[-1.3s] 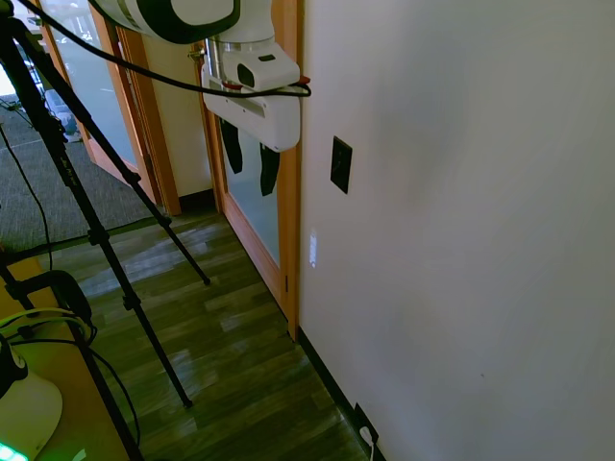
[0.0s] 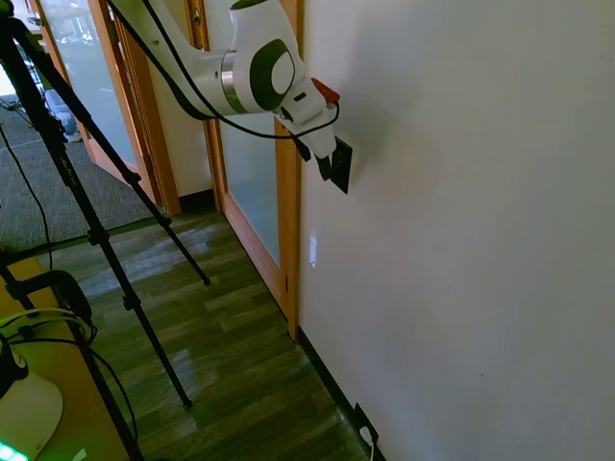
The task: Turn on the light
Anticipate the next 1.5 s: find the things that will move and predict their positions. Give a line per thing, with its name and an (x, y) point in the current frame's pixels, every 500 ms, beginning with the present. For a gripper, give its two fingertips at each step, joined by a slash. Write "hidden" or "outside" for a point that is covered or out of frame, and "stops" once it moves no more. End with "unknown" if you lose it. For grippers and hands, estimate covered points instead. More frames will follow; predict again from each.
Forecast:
robot gripper: (307, 161)/(326, 181) (330, 174)/(340, 186) (336, 177)/(340, 181) (336, 178)/(340, 181)

